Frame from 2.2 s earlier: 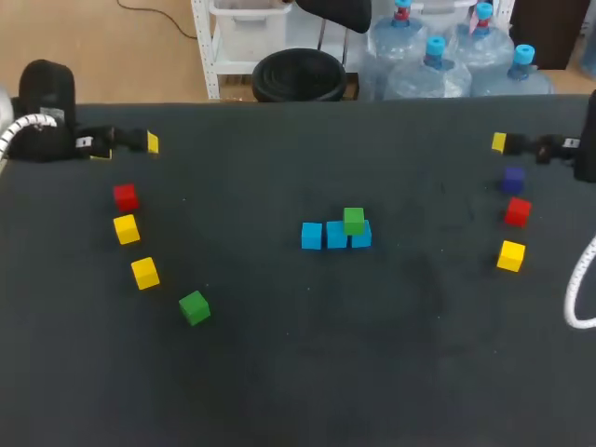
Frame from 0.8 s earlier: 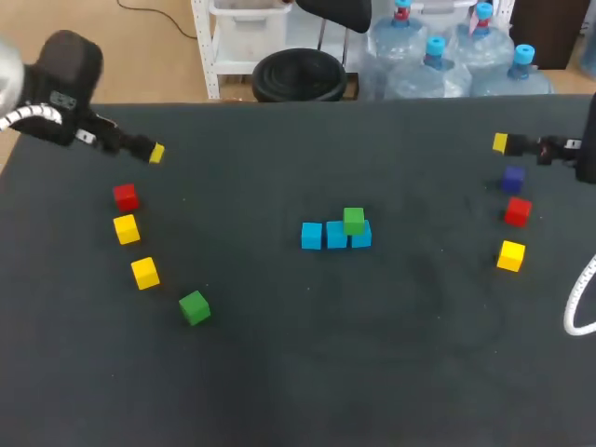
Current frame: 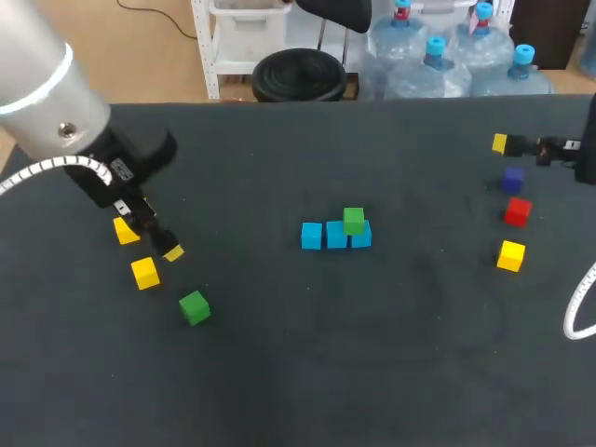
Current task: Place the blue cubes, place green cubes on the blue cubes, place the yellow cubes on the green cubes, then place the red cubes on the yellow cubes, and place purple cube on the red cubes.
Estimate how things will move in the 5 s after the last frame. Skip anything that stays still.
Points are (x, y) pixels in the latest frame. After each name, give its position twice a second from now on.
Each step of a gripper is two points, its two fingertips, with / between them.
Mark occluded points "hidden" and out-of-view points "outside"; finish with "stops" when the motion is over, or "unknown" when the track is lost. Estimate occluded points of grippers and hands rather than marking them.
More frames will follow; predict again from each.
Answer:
robot's left gripper: (149, 218)/(173, 254) (174, 238)/(205, 267) (165, 252)/(192, 287) (172, 271)/(197, 304) (177, 274)/(204, 305) (152, 206)/(181, 229) (147, 209)/(176, 233) (182, 244)/(204, 280) (188, 276)/(214, 315) (181, 284)/(209, 322) (172, 289)/(202, 325)

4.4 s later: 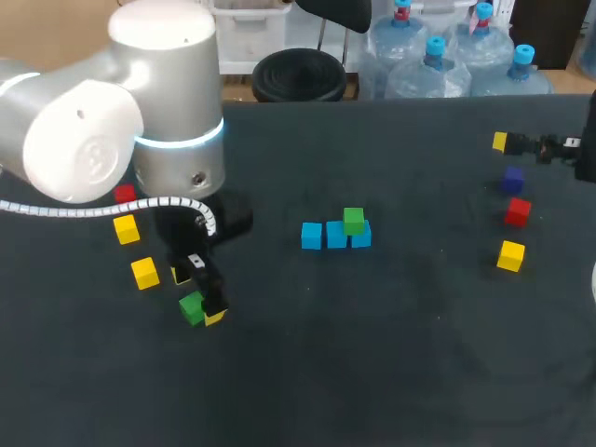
green cube: (195, 308) (195, 308) (195, 308) (195, 308) (197, 308) (221, 277) (244, 256) (274, 233) (288, 222) (298, 217) (309, 216)
robot's left gripper: (183, 280)/(210, 318) (173, 288)/(203, 325) (173, 293)/(203, 328) (182, 297)/(199, 317) (187, 299)/(197, 312) (212, 265)/(215, 281) (239, 245)/(238, 260) (268, 221)/(269, 235) (284, 210)/(284, 223) (294, 204)/(295, 217) (307, 205)/(307, 218)

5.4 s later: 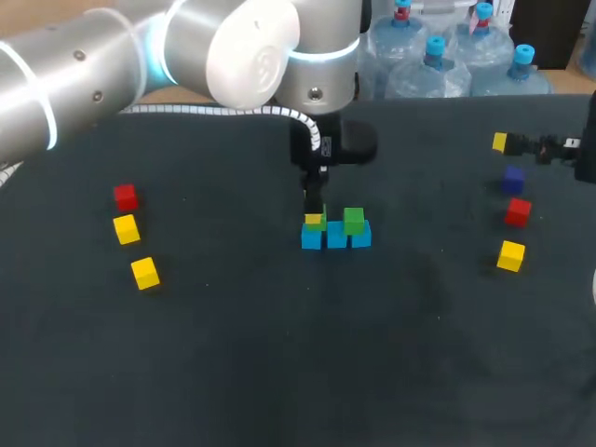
robot's left gripper: (313, 206)/(313, 219) (316, 210)/(316, 222) (319, 210)/(319, 223) (319, 211)/(319, 224) (320, 212)/(320, 224) (320, 212)/(320, 224) (320, 209)/(320, 229) (319, 200)/(320, 236) (321, 201)/(322, 237) (321, 210)/(322, 227) (322, 208)/(323, 231)

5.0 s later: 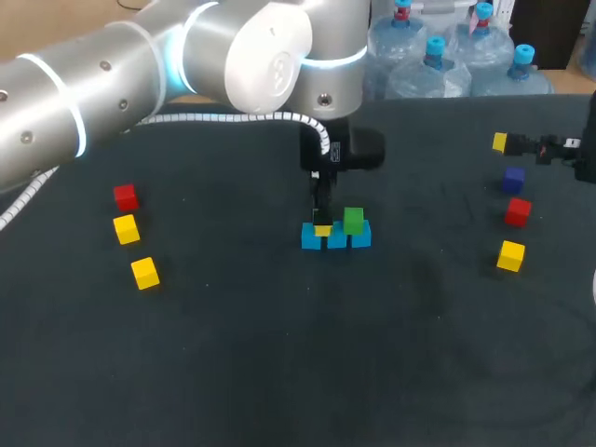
robot's left gripper: (322, 208)/(323, 231) (323, 196)/(325, 231) (306, 166)/(313, 202) (259, 162)/(274, 199) (224, 183)/(242, 226) (204, 193)/(225, 238) (186, 200)/(204, 244) (158, 218)/(172, 260) (144, 232)/(158, 274) (141, 253)/(159, 292) (134, 260)/(152, 303)

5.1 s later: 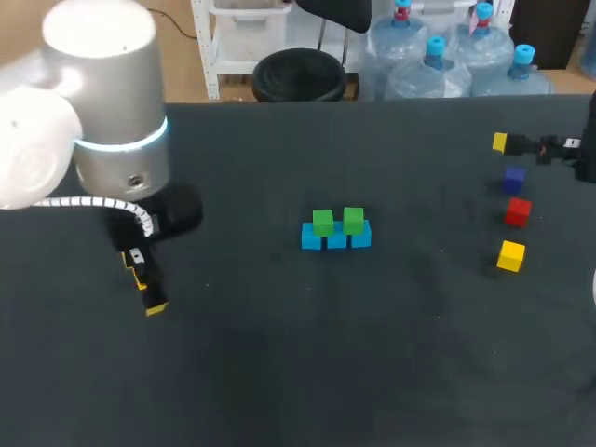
yellow cube: (145, 273) (145, 273) (145, 273) (145, 273) (145, 273) (145, 273) (146, 274) (150, 272) (151, 259) (152, 248) (152, 245)
robot's left gripper: (134, 264)/(153, 307) (138, 256)/(161, 295) (138, 252)/(160, 292) (138, 248)/(161, 287) (129, 243)/(148, 282) (133, 255)/(149, 294) (134, 263)/(147, 297) (141, 270)/(147, 284) (140, 253)/(146, 267) (143, 235)/(149, 249) (142, 234)/(148, 249)

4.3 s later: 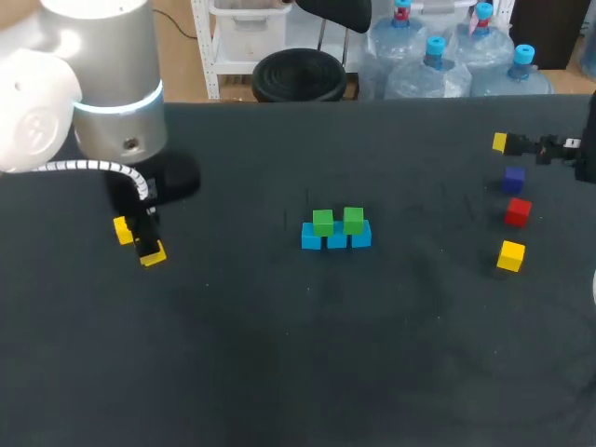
yellow cube: (152, 250) (152, 246) (152, 242) (158, 234) (182, 209) (219, 197) (250, 185) (275, 177) (296, 185) (316, 196) (327, 206)
robot's left gripper: (141, 244)/(147, 258) (142, 234)/(148, 249) (142, 234)/(148, 249) (144, 231)/(149, 246) (172, 209)/(176, 224) (210, 191)/(210, 206) (246, 175)/(246, 190) (266, 163)/(266, 177) (296, 171)/(297, 184) (310, 189)/(311, 203) (324, 198)/(322, 213)

